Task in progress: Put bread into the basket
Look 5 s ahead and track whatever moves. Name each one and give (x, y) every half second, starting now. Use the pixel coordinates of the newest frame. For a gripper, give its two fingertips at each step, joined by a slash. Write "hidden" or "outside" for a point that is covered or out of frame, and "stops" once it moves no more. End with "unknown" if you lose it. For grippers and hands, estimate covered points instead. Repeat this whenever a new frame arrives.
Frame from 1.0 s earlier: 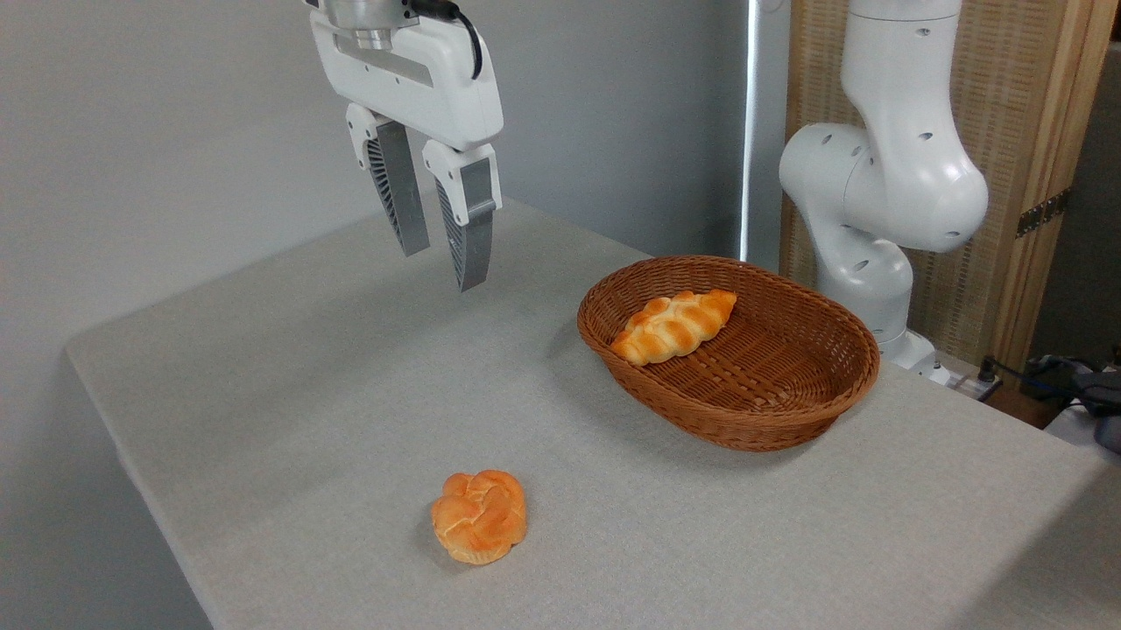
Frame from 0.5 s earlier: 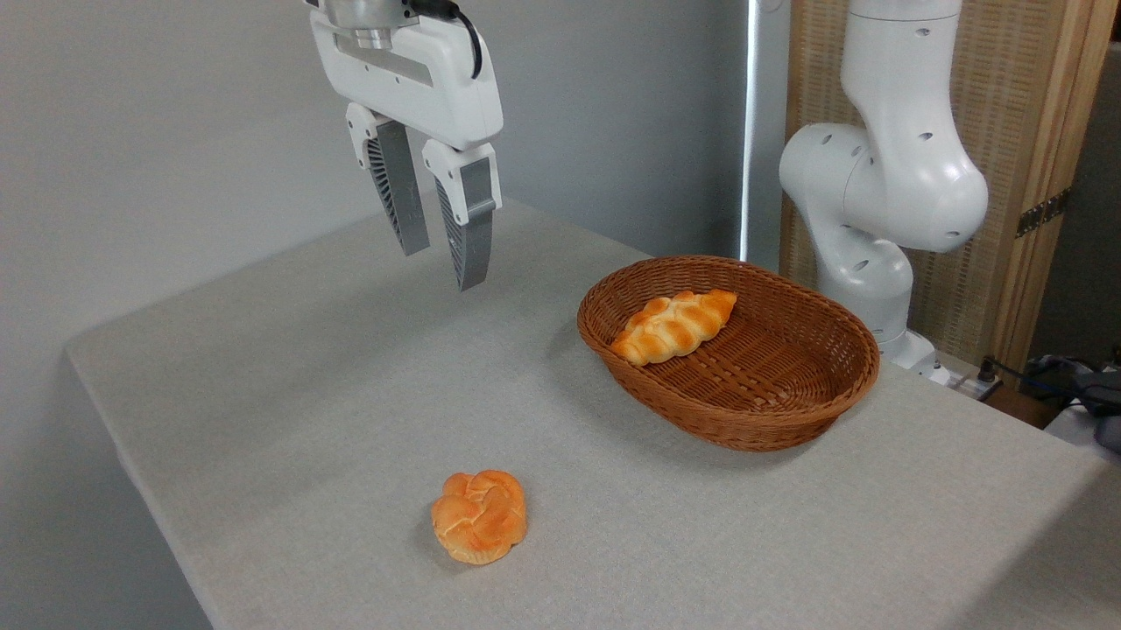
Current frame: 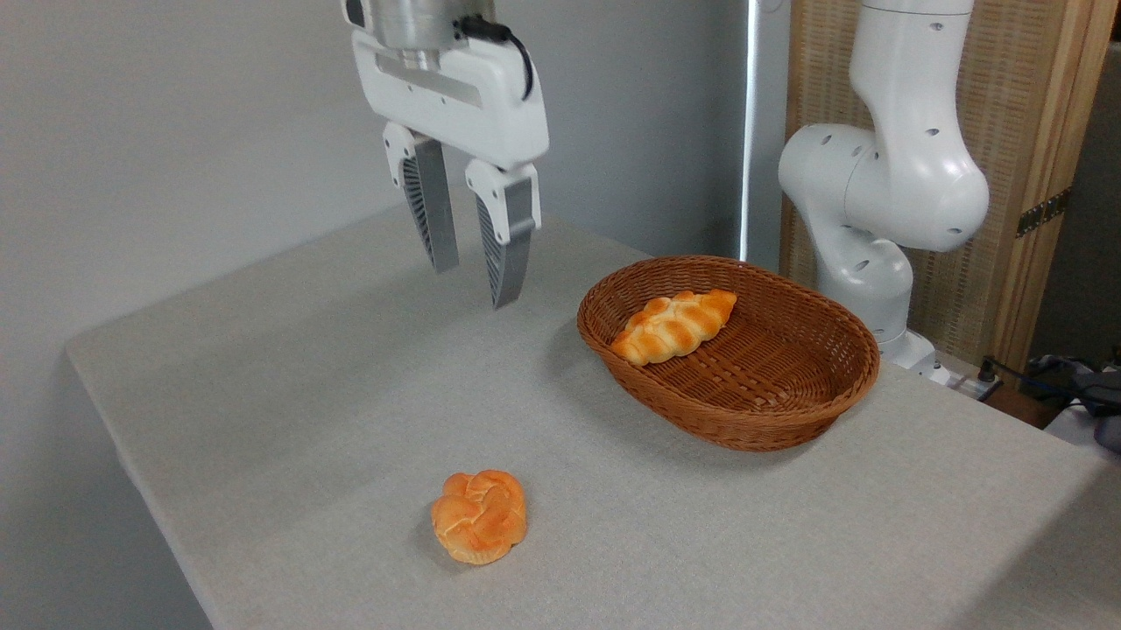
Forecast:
robot gripper: (447, 270)/(504, 306) (466, 387)/(517, 434) (473, 460)/(515, 509) (469, 483)/(510, 530) (466, 488)/(506, 535) (456, 489)/(497, 537) (450, 487)/(490, 534) (451, 489)/(490, 535) (452, 491)/(490, 537) (455, 491)/(492, 533) (464, 477)/(494, 512)

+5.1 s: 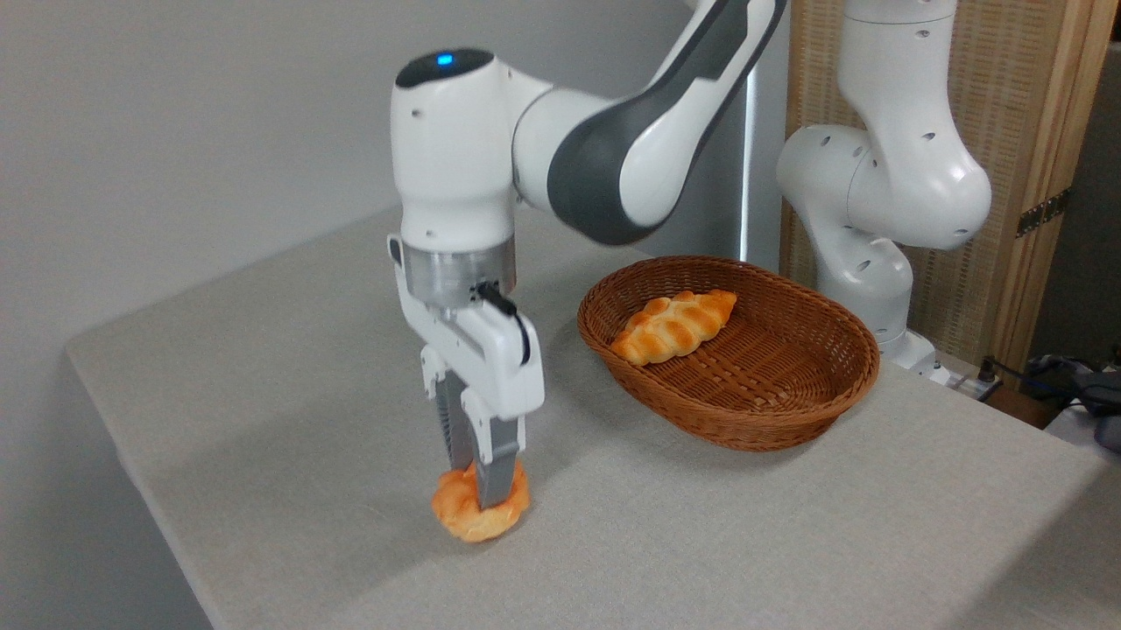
round knotted bread roll: (482, 497) (554, 372) (644, 328) (725, 337) (726, 348) (730, 366) stops
robot gripper: (466, 474)/(494, 508) (536, 354)/(563, 379) (627, 313)/(649, 335) (712, 323)/(727, 348) (715, 328)/(725, 357) (702, 316)/(717, 356) (633, 281)/(667, 322) (532, 248)/(578, 287) (457, 260)/(509, 295) (432, 266)/(488, 302) (427, 266)/(484, 301)

